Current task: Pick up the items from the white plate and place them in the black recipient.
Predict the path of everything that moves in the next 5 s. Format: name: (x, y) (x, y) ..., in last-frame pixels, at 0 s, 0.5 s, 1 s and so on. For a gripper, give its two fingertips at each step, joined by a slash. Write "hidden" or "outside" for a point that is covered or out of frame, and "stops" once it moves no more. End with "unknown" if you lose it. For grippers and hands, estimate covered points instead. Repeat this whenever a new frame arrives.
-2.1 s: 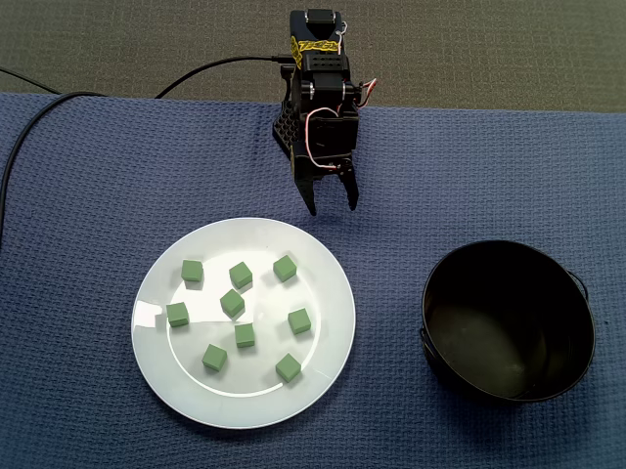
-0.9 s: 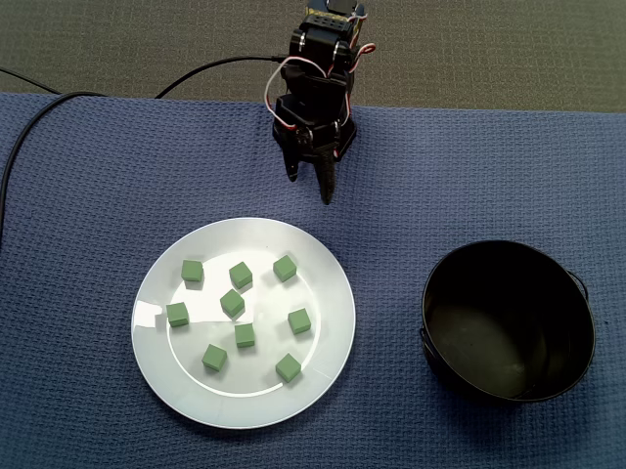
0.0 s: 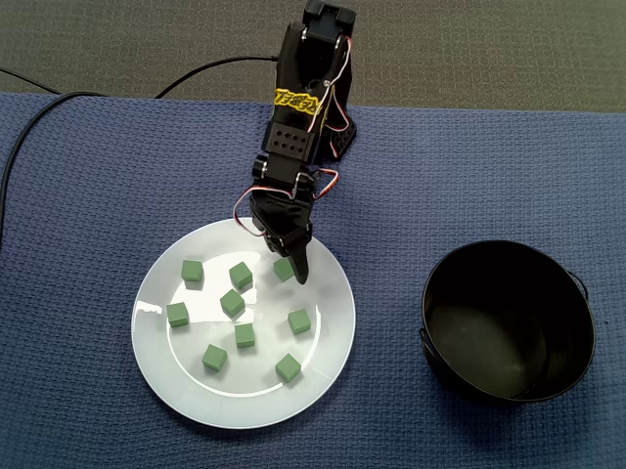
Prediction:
green cube: (285, 268) (280, 265) (380, 272) (479, 278) (469, 352) stops
green cube: (299, 320) (299, 320) (299, 320) (299, 320) (299, 320) (299, 320) (299, 320) (299, 320) (369, 311) (439, 302) (484, 310)
gripper: (273, 251)/(286, 275) (274, 260)/(275, 263) (324, 237)/(326, 238) (467, 278)/(470, 279) (451, 286)/(489, 309) (293, 279)/(289, 318) (284, 296)/(292, 334) (291, 304)/(298, 328) (296, 296)/(297, 299) (401, 252)/(404, 253) (477, 298)/(480, 300)

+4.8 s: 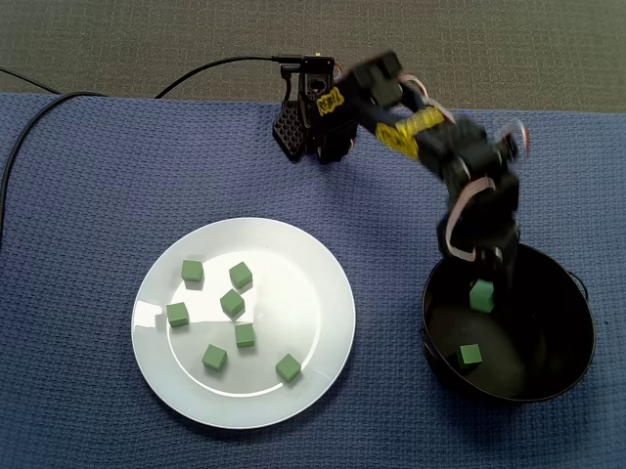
green cube: (481, 296) (488, 332) (489, 346) (489, 347) (489, 347) (489, 347) (489, 347) (489, 347) (489, 348) (490, 354) (490, 354)
green cube: (241, 275) (241, 275) (241, 275) (241, 275) (241, 275) (238, 273) (246, 267) (355, 271) (502, 295) (512, 302) (511, 309)
gripper: (473, 292)/(477, 293) (477, 296)/(517, 316) (286, 224)/(312, 258) (220, 239)/(237, 273) (231, 252)/(249, 281) (231, 265)/(245, 287) (229, 266)/(231, 268) (348, 265)/(350, 267) (488, 296)/(492, 297) (434, 284)/(485, 303) (249, 279)/(287, 301)

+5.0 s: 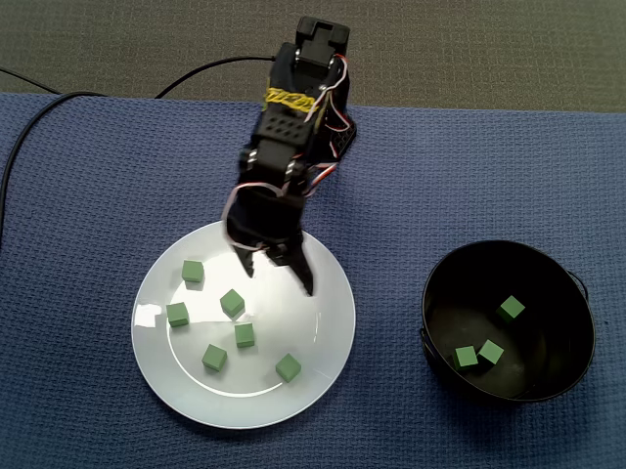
green cube: (232, 302) (232, 302) (232, 302) (232, 302) (233, 299) (277, 293) (418, 300) (500, 309) (498, 318) stops
gripper: (249, 279)/(287, 301) (225, 280)/(245, 307) (213, 283)/(230, 309) (209, 287)/(225, 309) (215, 296)/(218, 299) (251, 281)/(253, 283) (484, 264)/(488, 264) (484, 304)/(521, 316) (296, 230)/(345, 247) (178, 235)/(222, 253) (170, 269)/(212, 288)

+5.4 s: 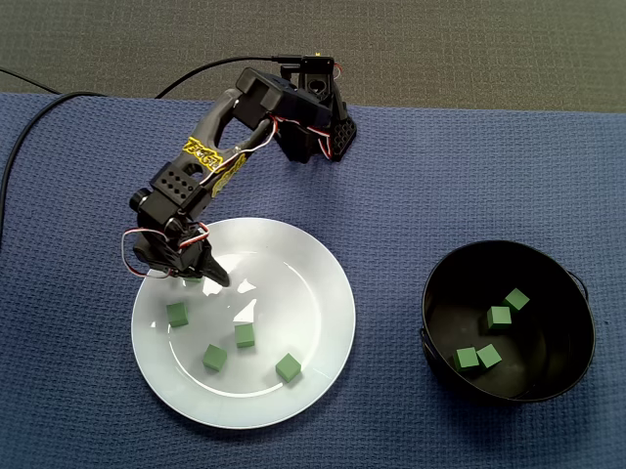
green cube: (193, 272) (196, 273) (247, 269) (420, 276) (481, 324) stops
gripper: (174, 278)/(208, 292) (178, 276)/(181, 277) (211, 274)/(213, 276) (466, 283)/(470, 284) (466, 304)/(505, 319) (267, 248)/(272, 283) (210, 273)/(193, 328) (227, 292)/(228, 339) (231, 307)/(234, 341) (235, 311)/(237, 325) (238, 303)/(238, 306)

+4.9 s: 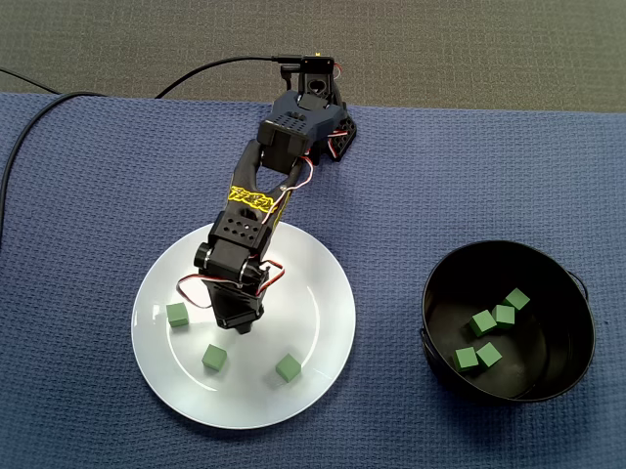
green cube: hidden (253, 245) (499, 288) (535, 361) (532, 360) (528, 359) stops
green cube: (288, 367) (288, 367) (288, 367) (288, 367) (288, 367) (288, 367) (288, 367) (287, 367) (286, 346) (331, 295) (514, 283)
gripper: (237, 309)/(238, 312) (239, 243)/(240, 245) (482, 284)/(486, 284) (463, 289)/(521, 303) (269, 292)/(307, 336) (248, 324)/(276, 366) (267, 342)/(290, 374) (271, 352)/(291, 378) (272, 351)/(274, 354) (316, 277)/(318, 278) (499, 292)/(503, 292)

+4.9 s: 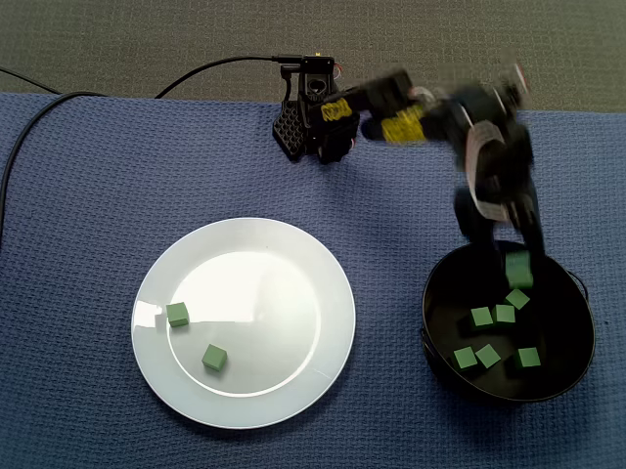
green cube: (518, 270) (496, 337) stops
green cube: (177, 315) (177, 315) (177, 315) (177, 315) (177, 315) (177, 314) (178, 309) (236, 285) (466, 269) (502, 326) (503, 320)
gripper: (502, 278)/(506, 278) (459, 276)/(509, 280) (224, 242)/(246, 274) (160, 260)/(150, 292) (178, 298)/(172, 323) (181, 303)/(177, 321) (173, 301)/(172, 306) (179, 279)/(179, 282) (476, 273)/(479, 273) (460, 299)/(503, 316) (207, 325)/(249, 348)

